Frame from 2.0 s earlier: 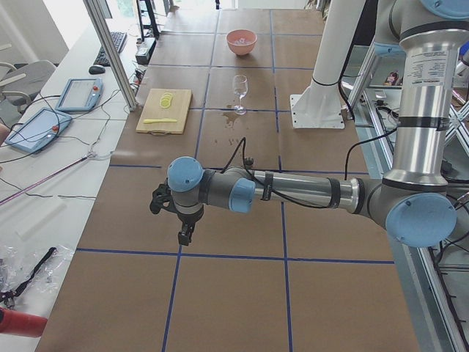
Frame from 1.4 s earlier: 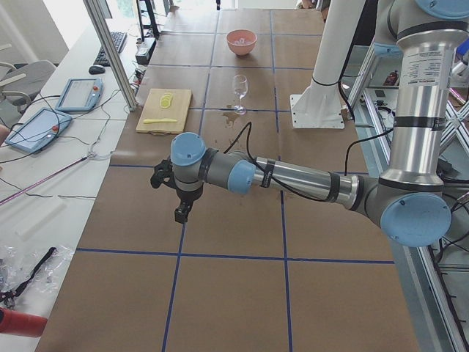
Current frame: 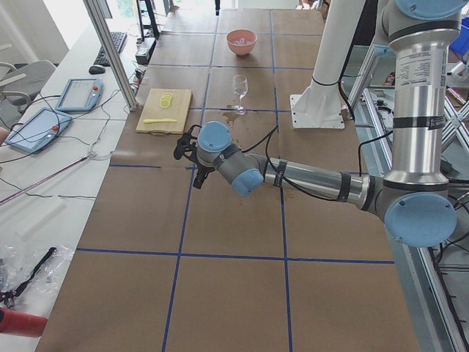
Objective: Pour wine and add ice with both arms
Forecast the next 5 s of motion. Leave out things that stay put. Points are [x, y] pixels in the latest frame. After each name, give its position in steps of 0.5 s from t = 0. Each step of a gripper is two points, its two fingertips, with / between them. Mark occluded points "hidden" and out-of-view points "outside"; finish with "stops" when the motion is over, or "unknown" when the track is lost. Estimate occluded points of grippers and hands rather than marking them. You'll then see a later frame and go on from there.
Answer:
robot's left gripper: [208, 177]/[217, 156] [236, 170]/[242, 150] [256, 170]/[258, 150] [268, 174]/[267, 156] [266, 177]/[265, 160] [256, 178]/[256, 161] [250, 178]/[251, 162] [248, 178]/[250, 163] [246, 177]/[247, 168] stops

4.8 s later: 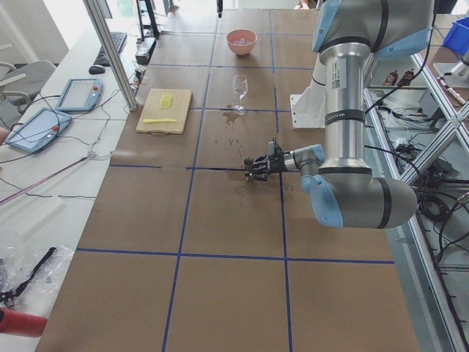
steel jigger: [248, 169] [247, 160] [246, 152] [245, 128] [244, 100] [242, 89] [241, 87] [240, 86] [239, 85] [237, 84] [236, 83]
robot's left gripper: [245, 175]/[245, 169] [244, 172]/[245, 168] [244, 161]/[244, 158] [243, 131]/[244, 127] [240, 103]/[241, 100] [242, 88]/[244, 85] [237, 88]/[239, 87] [235, 88]/[237, 88] [235, 90]/[238, 90] [235, 88]/[237, 89] [231, 86]/[234, 88]

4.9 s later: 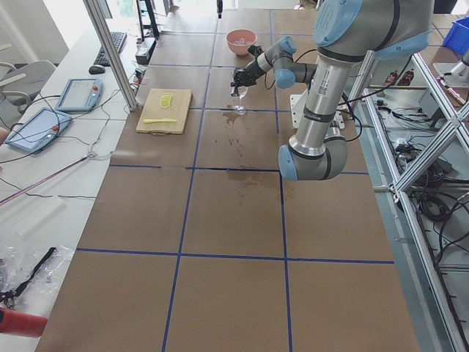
steel jigger: [236, 83] [236, 83] [237, 82] [237, 82] [236, 82] [234, 88] [233, 97] [231, 107] [230, 129] [229, 157] [231, 171]
robot's left gripper: [231, 86]/[235, 88] [232, 86]/[236, 88] [235, 85]/[238, 87] [234, 85]/[237, 88] [232, 84]/[235, 87] [228, 83]/[231, 84] [226, 91]/[229, 91] [227, 106]/[230, 106] [223, 139]/[226, 136] [223, 173]/[225, 170] [227, 173]/[229, 169]
robot's right gripper: [221, 21]/[219, 16] [221, 21]/[219, 16] [221, 21]/[220, 16] [221, 21]/[220, 16] [221, 21]/[220, 16] [220, 23]/[219, 19] [218, 29]/[218, 25] [217, 29]/[218, 26] [221, 31]/[222, 28] [226, 33]/[227, 29] [227, 33]/[228, 29]

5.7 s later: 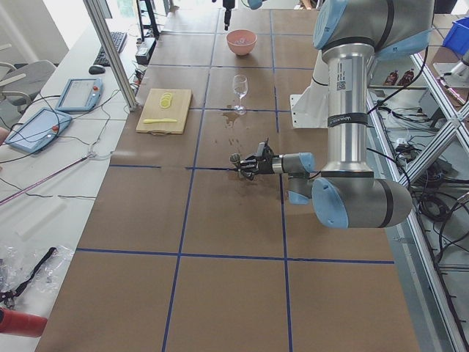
robot's left gripper: [234, 169]/[236, 166] [237, 171]/[238, 167] [237, 173]/[240, 164] [238, 176]/[244, 161] [247, 180]/[256, 166] [249, 190]/[262, 178] [245, 204]/[258, 190] [230, 205]/[243, 188] [228, 202]/[240, 186] [226, 201]/[239, 184] [223, 202]/[236, 184]
robot's right gripper: [227, 33]/[228, 29] [227, 33]/[228, 29] [227, 33]/[228, 29] [227, 33]/[228, 29] [227, 33]/[228, 29] [227, 33]/[229, 29] [231, 37]/[233, 33] [238, 43]/[241, 38] [240, 45]/[243, 40] stops

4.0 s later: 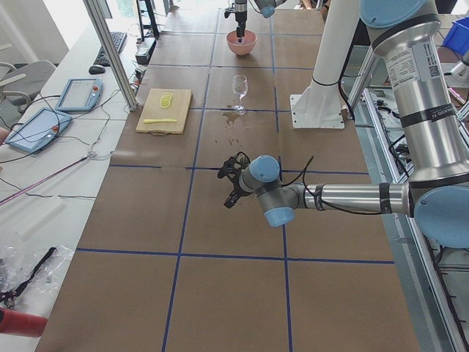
clear ice cube: [240, 41] [239, 38] [238, 35] [237, 32] [227, 30] [231, 43] [236, 58] [240, 72] [240, 80] [240, 89] [240, 91]
robot's left gripper: [228, 203]/[240, 186] [227, 201]/[239, 184] [224, 201]/[237, 184] [211, 205]/[223, 187] [179, 201]/[193, 184] [181, 209]/[192, 187] [184, 223]/[192, 199] [184, 227]/[192, 203] stops
robot's right gripper: [240, 45]/[243, 39] [242, 45]/[243, 42] [242, 44]/[243, 42] [236, 33]/[237, 31] [227, 33]/[228, 32] [227, 42]/[228, 42] [233, 60]/[235, 59] [240, 71]/[242, 70] [240, 74]/[242, 73] [237, 69]/[243, 67] [230, 52]/[237, 49]

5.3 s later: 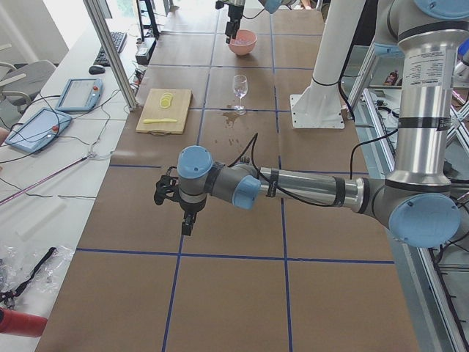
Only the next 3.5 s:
robot's left gripper: [189, 232]/[196, 208] [190, 232]/[196, 209] [190, 233]/[197, 209] [193, 234]/[199, 210] [198, 235]/[203, 211] stops
robot's right gripper: [227, 43]/[232, 39] [225, 29]/[228, 24] [228, 25]/[228, 19] [230, 23]/[229, 17] [232, 20]/[230, 15] [232, 16]/[230, 10] stops

